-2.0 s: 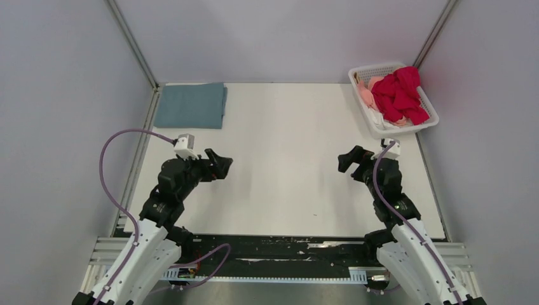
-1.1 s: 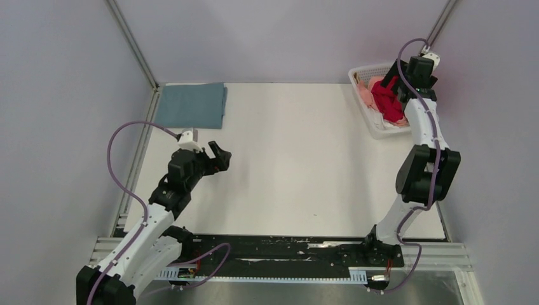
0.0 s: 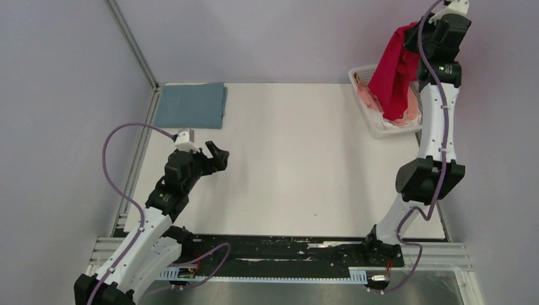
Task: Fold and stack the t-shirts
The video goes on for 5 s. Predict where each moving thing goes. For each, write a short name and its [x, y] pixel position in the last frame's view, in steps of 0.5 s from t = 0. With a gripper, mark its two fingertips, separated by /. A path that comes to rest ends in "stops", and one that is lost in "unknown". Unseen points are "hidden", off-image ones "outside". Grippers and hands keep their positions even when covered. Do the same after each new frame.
red t-shirt: [396, 71] [282, 75] [288, 159] [295, 164] [299, 164] [299, 164] [299, 164] [297, 167] [296, 167] [292, 164] [296, 126]
robot's left gripper: [206, 155]/[227, 151] [199, 162]/[219, 156] [197, 169]/[216, 162] [212, 178]/[231, 171] [229, 181]/[242, 175] [239, 181]/[247, 178] [244, 184]/[244, 184] [238, 191]/[238, 191] [237, 192]/[237, 192] [232, 183]/[232, 183] [221, 103]/[221, 103]
robot's right gripper: [409, 32]/[410, 33] [301, 32]/[302, 31] [318, 125]/[324, 125] [342, 138]/[366, 148] [339, 169]/[362, 177] [338, 170]/[362, 178] [331, 174]/[355, 179] [312, 208]/[333, 208] [315, 207]/[321, 208] [331, 187]/[331, 187] [342, 95]/[343, 95]

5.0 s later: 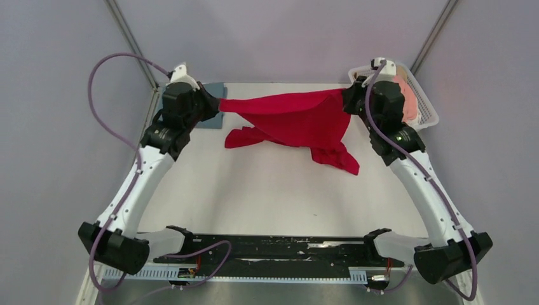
red t-shirt: [296, 123] [262, 105] [267, 129] [273, 90] [283, 78] [289, 121] [292, 150] [293, 151] [293, 154] [294, 158] [294, 161]
robot's left gripper: [218, 100]/[218, 100] [163, 59]/[163, 59] [170, 20]/[170, 20] [200, 8]/[200, 8] [214, 86]/[214, 86] [238, 194]/[238, 194] [230, 217]/[247, 211] [238, 154]/[260, 150] [248, 156]/[268, 152] [276, 192]/[293, 191] [301, 200]/[319, 203]
robot's right gripper: [344, 92]/[344, 92] [374, 57]/[374, 56] [357, 12]/[358, 12] [346, 4]/[347, 4] [351, 77]/[351, 77] [336, 180]/[337, 180] [336, 204]/[348, 209] [327, 172]/[349, 181] [321, 174]/[343, 182] [312, 141]/[333, 148] [283, 132]/[304, 131]

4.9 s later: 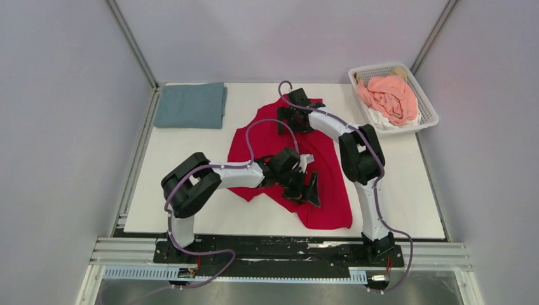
red t-shirt: [295, 161] [292, 160] [292, 160] [290, 162] [286, 169] [288, 173] [286, 173] [284, 168] [281, 157] stops
robot's left gripper: [302, 202]/[319, 204] [251, 166]/[271, 165] [238, 171]/[256, 165] [230, 191]/[248, 181] [237, 224]/[255, 214] [223, 214]/[245, 206] [234, 147]/[254, 140] [237, 140]/[254, 131] [234, 127]/[249, 117] [228, 134]/[246, 125] [223, 215]/[245, 211]
robot's right gripper: [283, 132]/[303, 131] [320, 121]/[343, 126] [307, 144]/[328, 149] [308, 131]/[327, 139] [330, 126]/[348, 136] [329, 125]/[349, 134] [317, 134]/[339, 140] [324, 143]/[345, 150] [325, 128]/[345, 137] [322, 138]/[344, 146] [348, 159]/[369, 173]

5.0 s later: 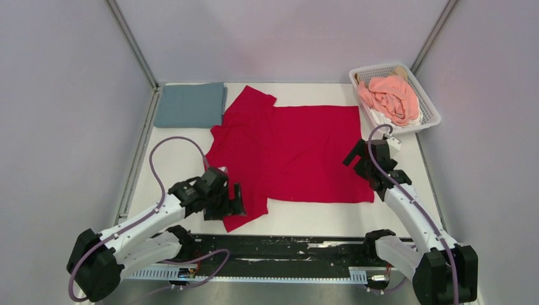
red t-shirt: [281, 156] [281, 156] [281, 156] [281, 156] [281, 156] [281, 156] [281, 158] [282, 158] [284, 153] [285, 143] [286, 140]
robot's left gripper: [223, 217]/[245, 212] [220, 234]/[238, 228] [222, 221]/[241, 217] [224, 228]/[234, 226] [233, 227]/[233, 227] [240, 224]/[240, 224] [231, 230]/[231, 230] [236, 226]/[236, 226] [243, 177]/[243, 177] [231, 154]/[231, 154] [232, 139]/[232, 139]
robot's right gripper: [348, 159]/[369, 173] [351, 160]/[372, 175] [352, 161]/[373, 176] [356, 160]/[377, 176] [360, 180]/[379, 197] [365, 191]/[373, 201] [367, 195]/[368, 196] [362, 196]/[363, 196] [361, 176]/[362, 176] [368, 162]/[369, 163] [370, 157]/[371, 158]

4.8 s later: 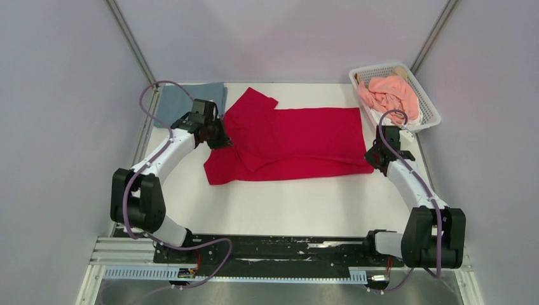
red t-shirt: [286, 140] [286, 140] [286, 140] [285, 141] [283, 157] [280, 172] stops
robot's left gripper: [231, 144]/[231, 144] [232, 133]/[237, 132] [220, 140]/[241, 133] [233, 161]/[250, 153] [226, 182]/[243, 172] [220, 201]/[237, 189] [233, 196]/[250, 186] [231, 189]/[250, 180] [228, 125]/[248, 117] [236, 111]/[254, 110] [244, 115]/[259, 113]
robot's right gripper: [371, 158]/[371, 159] [368, 156]/[371, 159] [355, 144]/[374, 159] [323, 151]/[344, 160] [328, 177]/[349, 186] [328, 194]/[351, 204] [325, 188]/[347, 197] [326, 186]/[349, 195] [331, 148]/[354, 157] stops

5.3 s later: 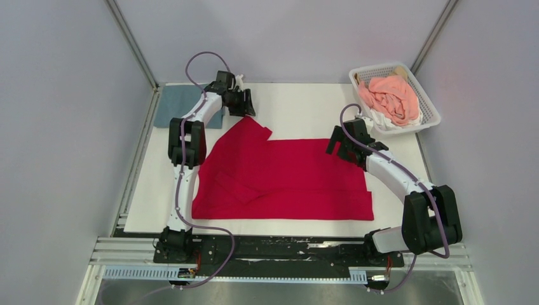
red t-shirt: [279, 175] [279, 176] [279, 177] [280, 177] [280, 177] [281, 178] [282, 180] [282, 184] [282, 188] stops
robot's left gripper: [246, 116]/[256, 115] [247, 119]/[251, 119] [246, 122]/[246, 122] [243, 130]/[243, 130] [244, 131]/[244, 131] [243, 133]/[243, 133] [236, 145]/[236, 145] [229, 172]/[229, 172] [227, 179]/[227, 179] [213, 196]/[234, 190] [231, 178]/[251, 170]
robot's right gripper: [331, 150]/[354, 158] [330, 149]/[353, 157] [334, 143]/[356, 152] [347, 136]/[366, 144] [356, 144]/[363, 146] [359, 145]/[360, 145] [356, 143]/[357, 143] [358, 150]/[358, 150] [359, 158]/[360, 158] [358, 169]/[381, 179] [316, 159]/[338, 165]

